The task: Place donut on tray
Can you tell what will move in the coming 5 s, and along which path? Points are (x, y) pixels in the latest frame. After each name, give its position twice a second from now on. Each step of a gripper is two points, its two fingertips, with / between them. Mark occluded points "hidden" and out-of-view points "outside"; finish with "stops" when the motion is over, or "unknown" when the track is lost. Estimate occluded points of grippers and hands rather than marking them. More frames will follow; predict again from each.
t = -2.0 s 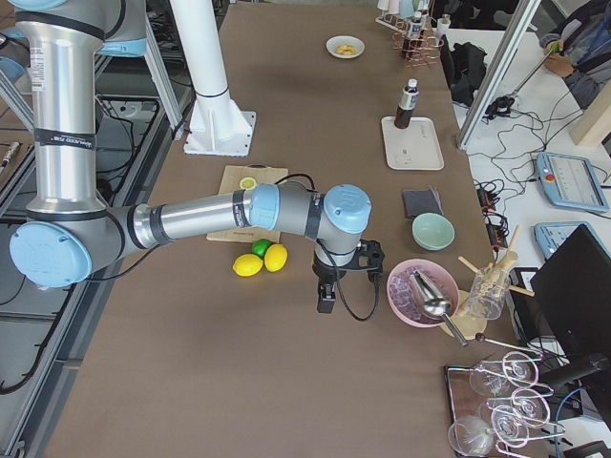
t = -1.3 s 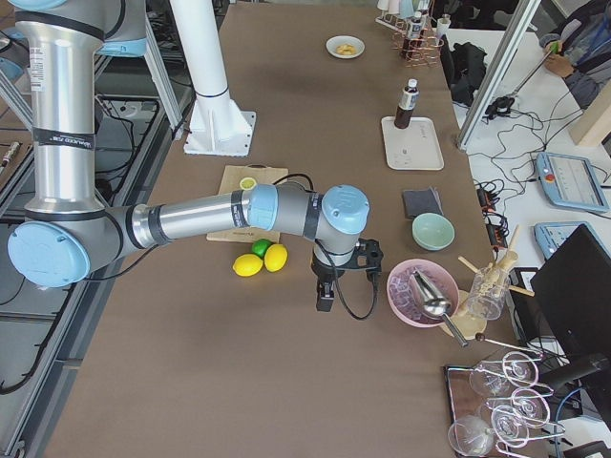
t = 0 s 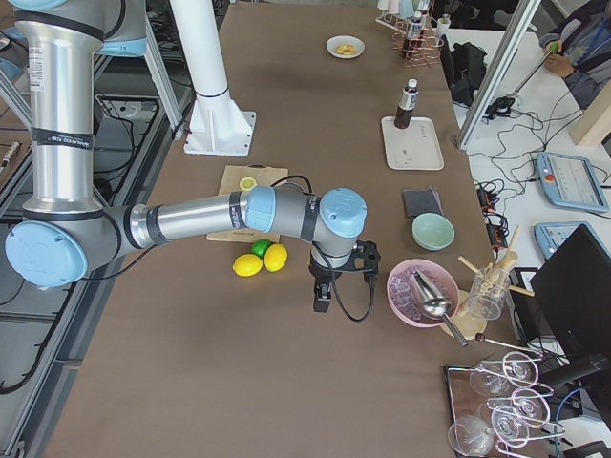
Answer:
white plate: (345, 47) (345, 47) (345, 47) (345, 47) (345, 47) (345, 47) (347, 49) (350, 52) (353, 55) (348, 69) (341, 87)
golden donut: (346, 50) (346, 50) (346, 50) (346, 50) (346, 50) (346, 50) (348, 52) (351, 56) (354, 59) (351, 74) (345, 92)
robot's left gripper: outside outside/(327, 3) (332, 10)/(330, 17) (343, 19)/(341, 28) (347, 31)/(345, 39) (348, 36)/(346, 43) (347, 41)/(347, 45) (349, 45)/(349, 46) (350, 46)/(350, 46) (345, 55)/(345, 55) (336, 79)/(336, 79)
robot's right gripper: (319, 272)/(318, 306) (318, 273)/(317, 307) (316, 273)/(315, 307) (315, 271)/(313, 305) (313, 271)/(312, 304) (313, 270)/(311, 304) (312, 269)/(311, 303) (316, 260)/(315, 294) (322, 244)/(326, 277) (325, 196)/(328, 226) (329, 159)/(330, 187)

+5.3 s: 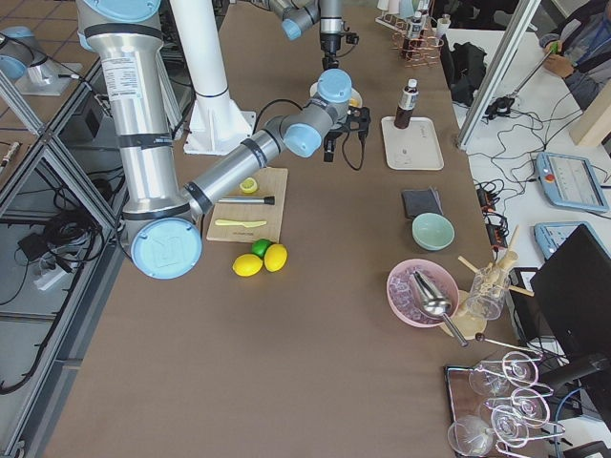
white plate: (336, 98) (336, 102) (336, 105) (335, 105) (331, 104) (331, 105) (349, 116) (367, 127) (386, 135) (404, 143) (419, 150)
golden donut: (342, 103) (341, 107) (340, 110) (339, 109) (335, 107) (335, 108) (351, 119) (368, 129) (386, 137) (404, 145) (419, 151)
robot's left gripper: (328, 88)/(329, 88) (324, 96)/(324, 96) (323, 95)/(324, 95) (323, 91)/(323, 91) (323, 90)/(323, 90) (322, 87)/(326, 89) (329, 77)/(336, 81) (337, 61)/(345, 65) (338, 54)/(345, 58) (341, 48)/(349, 52) (341, 42)/(348, 46)
robot's right gripper: (331, 134)/(329, 159) (323, 111)/(318, 135) (316, 107)/(311, 129) (315, 110)/(311, 128) (313, 117)/(312, 119) (312, 118)/(311, 119) (317, 124)/(316, 125) (346, 139)/(346, 140) (375, 147)/(375, 147) (393, 155)/(392, 156) (396, 151)/(395, 152)

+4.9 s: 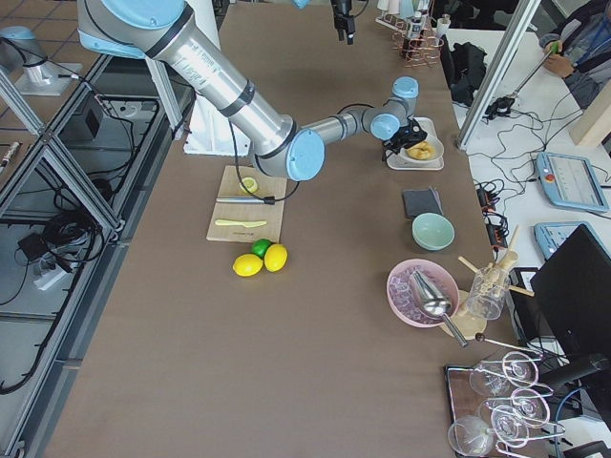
robot's left gripper: (341, 43)/(349, 47) (341, 37)/(348, 42) (341, 33)/(348, 38) (342, 23)/(345, 30) (344, 10)/(343, 18) outside/(341, 3) outside outside outside stops
robot's right gripper: (396, 153)/(396, 153) (396, 151)/(395, 151) (401, 142)/(389, 148) (397, 126)/(380, 140) (381, 158)/(369, 178) (353, 222)/(350, 251) (322, 268)/(322, 302) (310, 283)/(310, 317) (304, 290)/(304, 325) stops

